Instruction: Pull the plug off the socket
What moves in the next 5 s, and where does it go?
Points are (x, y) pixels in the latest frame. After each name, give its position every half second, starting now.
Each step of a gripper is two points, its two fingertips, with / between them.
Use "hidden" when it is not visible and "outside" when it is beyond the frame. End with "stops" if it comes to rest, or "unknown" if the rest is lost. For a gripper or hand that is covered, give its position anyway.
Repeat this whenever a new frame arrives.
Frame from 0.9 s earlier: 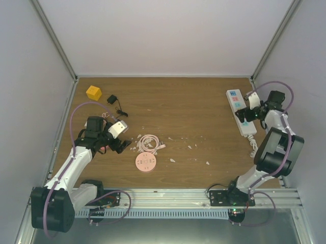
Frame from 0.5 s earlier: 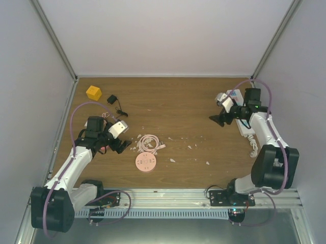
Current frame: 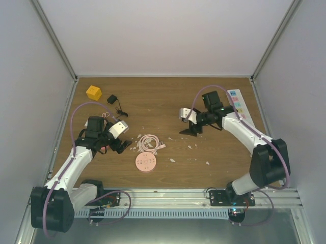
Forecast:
round pink socket with coiled cord: (147, 155) (147, 155) (147, 155) (147, 155) (158, 135) (190, 123) (210, 129) (215, 132) (215, 132) (218, 132) (223, 134)
robot's right gripper: (180, 133)/(180, 118) (160, 137)/(159, 123) (151, 140)/(150, 127) (150, 137)/(150, 125) (171, 124)/(175, 114) (207, 121)/(213, 112) (221, 141)/(228, 131) (219, 148)/(225, 138) (220, 139)/(224, 134) (231, 136)/(232, 135) (235, 141)/(236, 141)

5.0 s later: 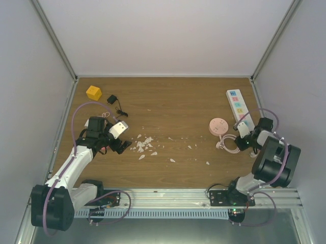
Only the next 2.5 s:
robot's left gripper: (120, 130)/(131, 143) (120, 130)/(131, 143) (120, 130)/(131, 143) (119, 119)/(131, 132) (108, 110)/(121, 118) (106, 119)/(119, 123)
robot's right gripper: (236, 142)/(237, 141) (235, 143)/(241, 141) (233, 135)/(249, 129) (221, 113)/(235, 104) (190, 122)/(200, 111) (187, 126)/(197, 115)

